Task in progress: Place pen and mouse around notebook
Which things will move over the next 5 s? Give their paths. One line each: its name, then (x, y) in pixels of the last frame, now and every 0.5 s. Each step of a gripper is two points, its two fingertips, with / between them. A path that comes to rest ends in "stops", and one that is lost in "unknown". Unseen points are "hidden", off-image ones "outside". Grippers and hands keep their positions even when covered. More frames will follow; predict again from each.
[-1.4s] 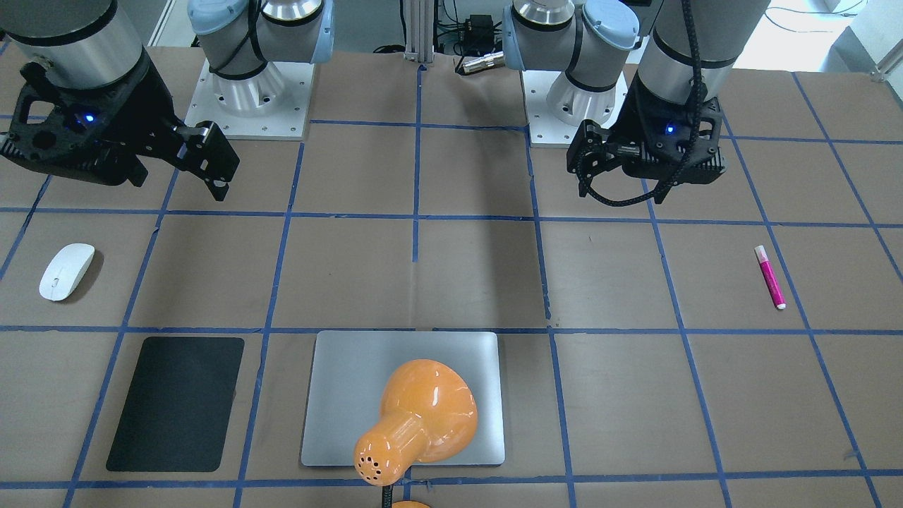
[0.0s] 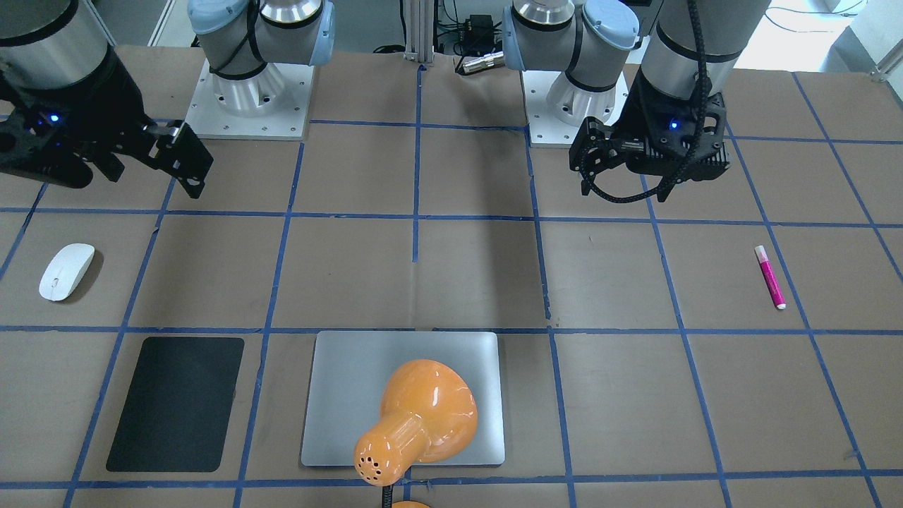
white computer mouse: (66, 271) (66, 271) (66, 271) (66, 271) (66, 271) (62, 271) (56, 276) (52, 306) (117, 378) (145, 390) (167, 394)
robot's left gripper: (654, 199)/(586, 194) (661, 199)/(593, 193) (775, 226)/(718, 226) (813, 256)/(764, 255) (810, 264)/(765, 261) (808, 275)/(765, 276) (797, 277)/(755, 283) (791, 276)/(756, 281) (780, 278)/(761, 280) (774, 278)/(765, 278) (753, 255)/(744, 255)
robot's right gripper: (166, 211)/(96, 194) (49, 273)/outside (38, 272)/outside (81, 273)/(34, 262) (88, 273)/(43, 264) (86, 274)/(50, 266) (77, 274)/(46, 268) (80, 303)/(42, 301) (139, 374)/(98, 374) (183, 391)/(146, 389) (194, 391)/(158, 389)

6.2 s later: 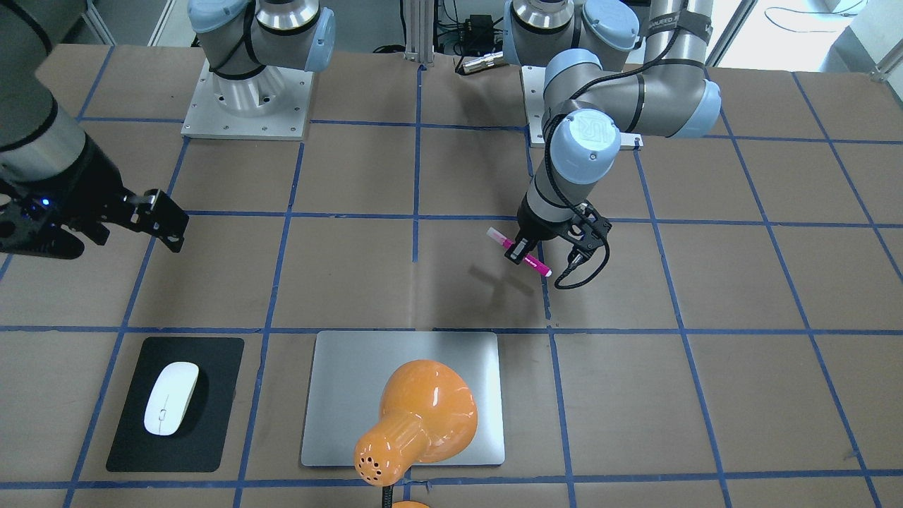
pink pen with white cap: (519, 251) (469, 263) (425, 274) stops
robot's left gripper: (525, 250)/(520, 256) (473, 270)/(470, 278) (426, 272)/(424, 281) (416, 279)/(415, 288) (429, 273)/(427, 281) (423, 273)/(421, 281) (421, 268)/(419, 285) (440, 260)/(427, 296) (548, 239)/(511, 278) (638, 200)/(583, 218) (654, 176)/(590, 175)
robot's right gripper: (179, 248)/(111, 242) (210, 164)/(137, 151) (224, 165)/(150, 155) (218, 176)/(142, 167) stops

